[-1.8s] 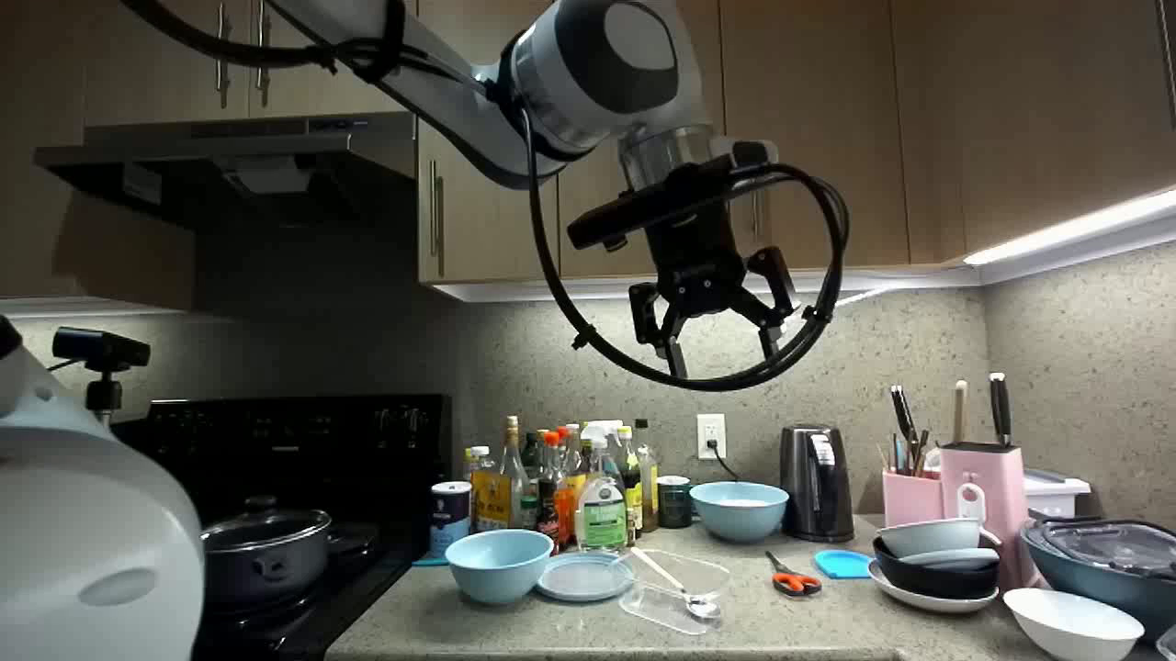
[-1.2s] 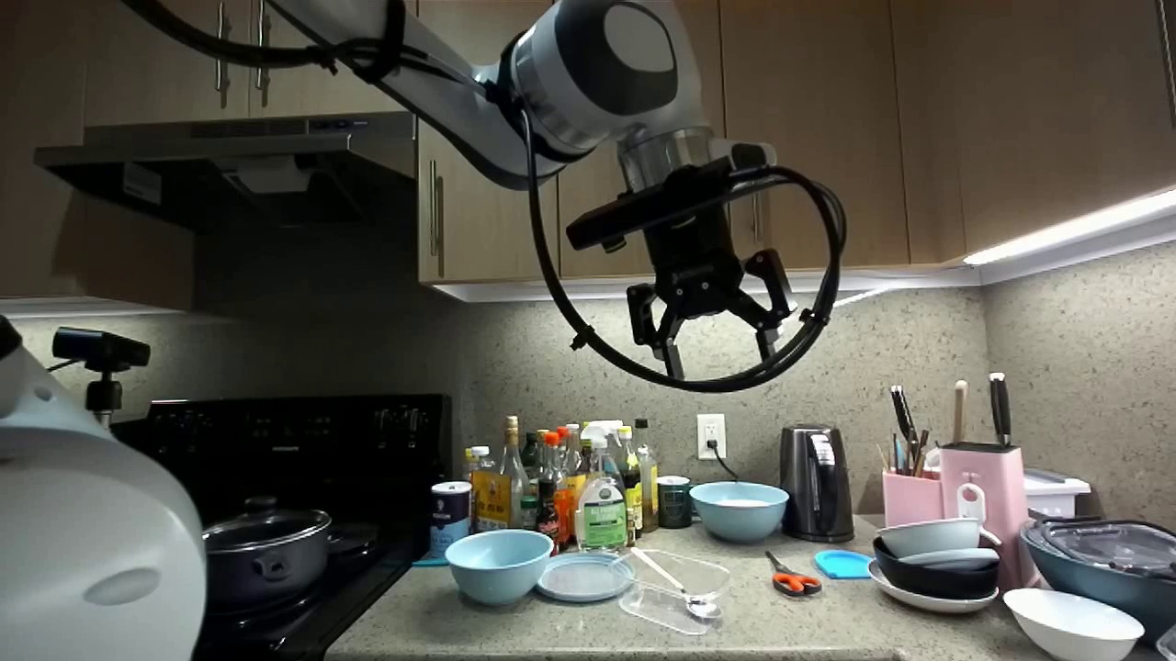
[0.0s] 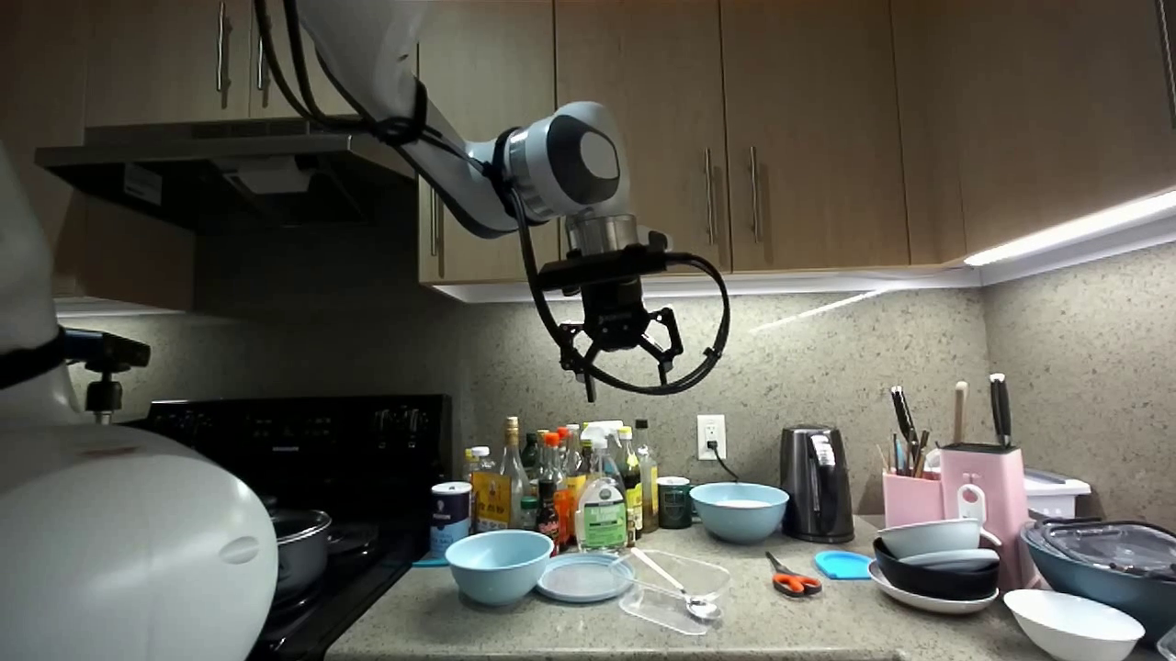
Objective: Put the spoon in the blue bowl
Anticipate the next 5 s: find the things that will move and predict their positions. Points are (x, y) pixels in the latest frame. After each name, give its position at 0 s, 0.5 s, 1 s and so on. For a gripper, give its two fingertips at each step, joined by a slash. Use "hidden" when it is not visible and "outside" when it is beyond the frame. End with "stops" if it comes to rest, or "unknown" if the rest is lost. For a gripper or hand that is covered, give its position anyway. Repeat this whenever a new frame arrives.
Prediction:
gripper: (664, 393)/(597, 402) (692, 445)/(629, 452) (709, 463)/(647, 470) (694, 499)/(634, 503) (680, 510)/(624, 514) (687, 524)/(632, 525) (713, 563)/(657, 566) (695, 563)/(641, 567) (685, 575)/(635, 583) (689, 582)/(640, 591) (696, 591)/(656, 599)

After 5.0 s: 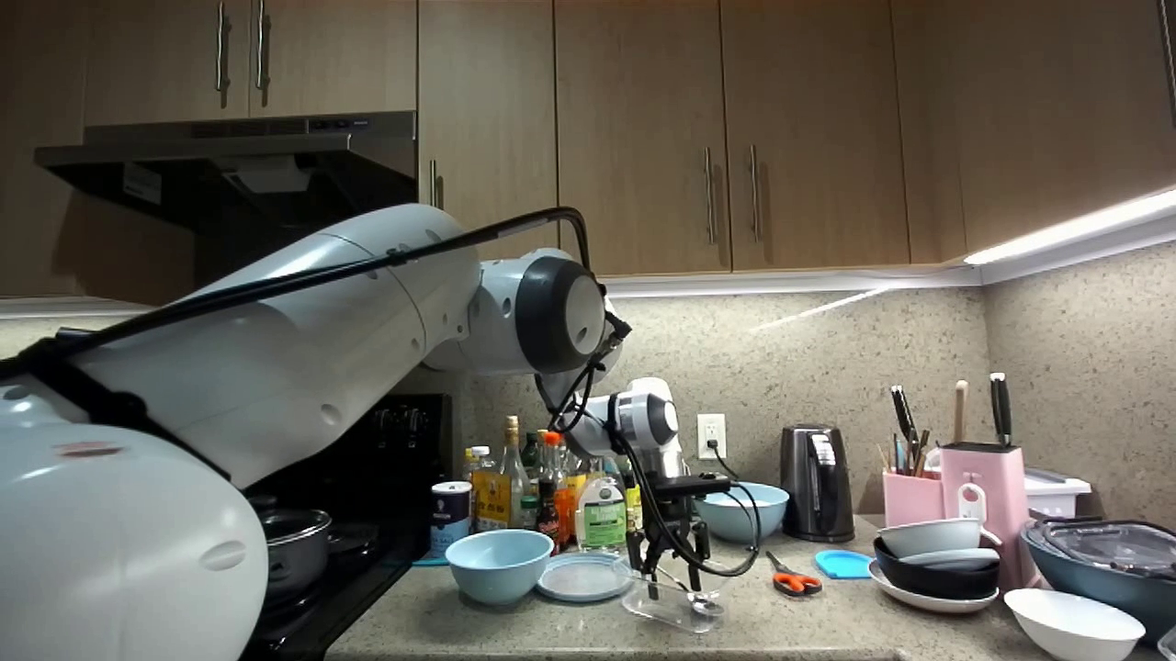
metal spoon with white handle: (680, 588) (680, 582) (680, 581) (680, 581) (680, 583) (681, 588) (681, 575) (666, 541) (639, 518) (607, 521) (564, 520)
gripper: (696, 591)/(656, 599) (704, 594)/(687, 597) (715, 597)/(711, 597) (704, 588)/(683, 593) (674, 568)/(635, 577) (672, 583)/(651, 587) (677, 576)/(672, 577) (672, 531)/(666, 532) (626, 516)/(621, 517) (612, 521)/(607, 523) (557, 514)/(552, 516)

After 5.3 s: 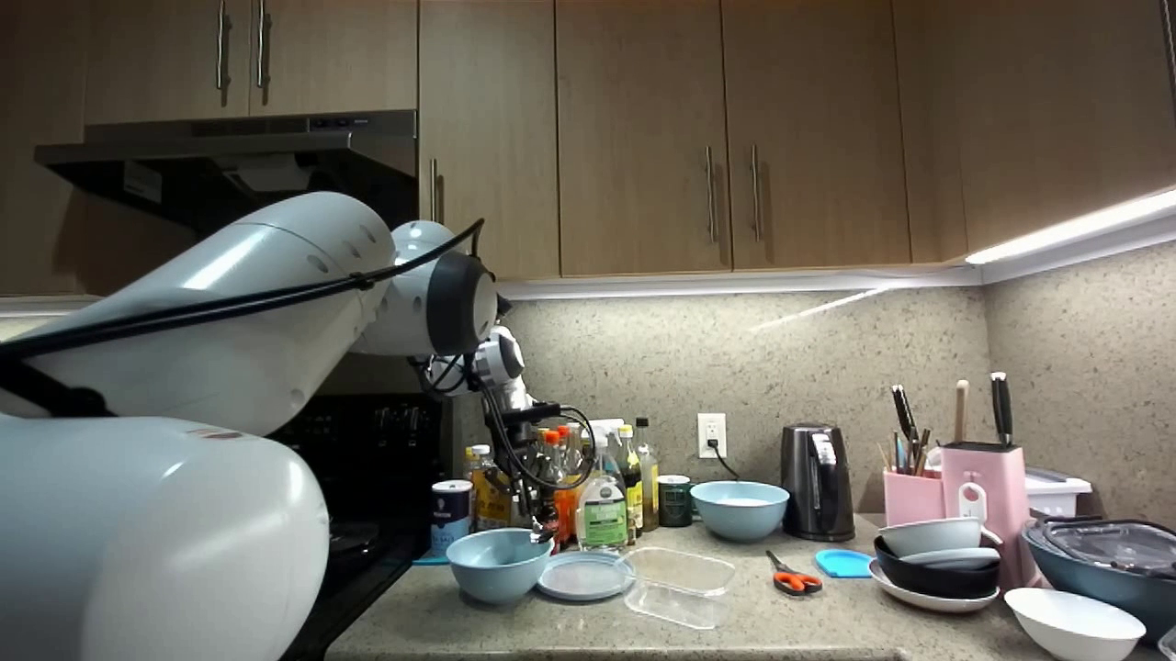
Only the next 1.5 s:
metal spoon with white handle: (529, 516) (515, 527) (498, 546) (493, 553)
gripper: (531, 514)/(525, 516) (511, 523)/(505, 524) (513, 527)/(497, 531) (531, 516)/(495, 527)

